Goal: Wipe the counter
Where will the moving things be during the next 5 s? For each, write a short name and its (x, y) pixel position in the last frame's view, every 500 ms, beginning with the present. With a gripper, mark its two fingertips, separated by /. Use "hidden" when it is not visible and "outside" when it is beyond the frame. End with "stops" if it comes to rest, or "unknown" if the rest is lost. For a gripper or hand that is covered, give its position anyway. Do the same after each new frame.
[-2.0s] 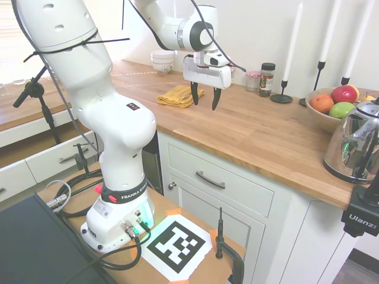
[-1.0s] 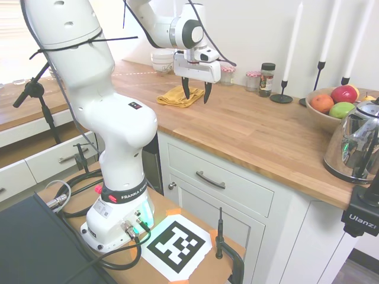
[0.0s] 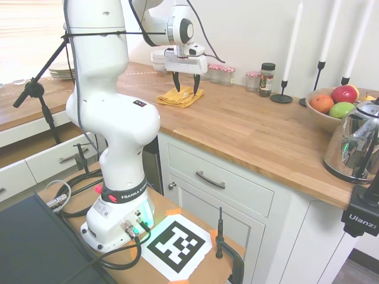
gripper: (195, 91)/(180, 89) (194, 95)/(180, 93) (196, 95)/(182, 93) (195, 97)/(182, 95) (193, 94)/(186, 93) (190, 95)/(188, 94) (188, 95)/(188, 95) (187, 95)/(186, 95) (190, 93)/(183, 92) (190, 92)/(178, 91) (190, 94)/(176, 93)

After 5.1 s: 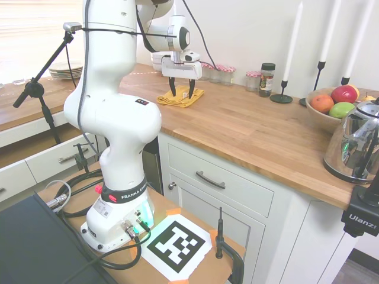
folded yellow cloth: (181, 96) (183, 96) (185, 96) (187, 97) (188, 97) (200, 101) (215, 105) (230, 109) (248, 115) (261, 120) (262, 120)
gripper: (190, 95)/(177, 93) (191, 97)/(177, 95) (191, 97)/(179, 95) (191, 97)/(184, 95) (188, 96)/(186, 96) (192, 96)/(192, 96) (210, 101)/(210, 101) (229, 108)/(229, 108) (247, 115)/(247, 115) (260, 120)/(260, 120) (261, 120)/(261, 120)

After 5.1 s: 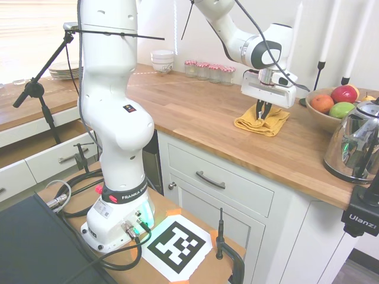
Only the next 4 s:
folded yellow cloth: (262, 120) (248, 114) (222, 107) (203, 103) (198, 102) (193, 100) (191, 100) stops
gripper: (261, 120)/(261, 120) (249, 114)/(249, 114) (221, 107)/(221, 107) (199, 102)/(199, 102) (192, 100)/(192, 100) (189, 99)/(189, 99) (189, 99)/(189, 99) (192, 99)/(189, 99) (195, 99)/(185, 98)

